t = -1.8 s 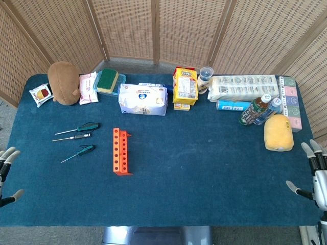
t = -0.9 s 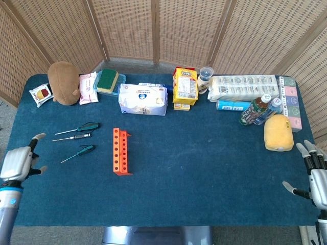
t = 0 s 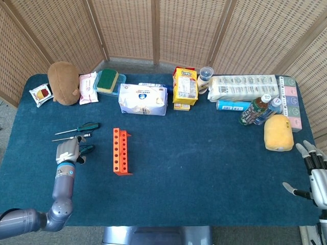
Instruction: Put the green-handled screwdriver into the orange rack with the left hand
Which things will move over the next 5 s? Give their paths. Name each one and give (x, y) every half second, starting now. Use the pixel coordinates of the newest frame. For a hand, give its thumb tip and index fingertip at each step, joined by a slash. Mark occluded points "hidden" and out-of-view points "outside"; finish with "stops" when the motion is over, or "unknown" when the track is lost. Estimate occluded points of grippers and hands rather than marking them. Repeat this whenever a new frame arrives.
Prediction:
green-handled screwdriver: (81, 153) (81, 152) (85, 145) stops
left robot hand: (84, 158)/(85, 140) (88, 160)/(88, 143) (92, 164)/(93, 147) (91, 159)/(95, 140) (88, 158)/(95, 142) (85, 157)/(95, 143) (84, 157)/(95, 143) (85, 156)/(96, 143) (88, 153)/(96, 146) (90, 153)/(94, 149) (90, 153)/(93, 151)

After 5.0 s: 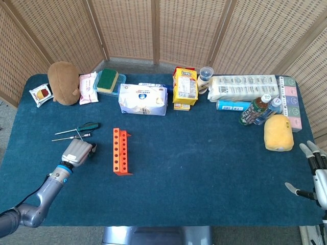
green-handled screwdriver: (86, 145) (84, 145) (78, 145) (69, 147) (70, 150) (87, 156) (100, 160) (104, 163) (106, 164) (108, 164) (111, 164)
left robot hand: (90, 153)/(93, 151) (87, 152)/(91, 148) (78, 150)/(83, 146) (65, 149)/(72, 144) (64, 152)/(72, 147) (80, 156)/(88, 152) (92, 160)/(100, 156) (96, 162)/(104, 158) (98, 163)/(106, 159) (100, 163)/(108, 158) (105, 163)/(112, 159)

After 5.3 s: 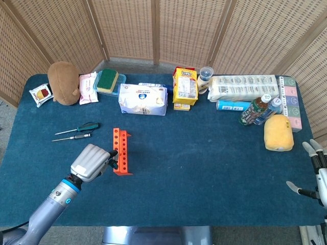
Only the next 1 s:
left robot hand: (109, 163)/(115, 159) (107, 166)/(122, 144) (79, 166)/(91, 134)

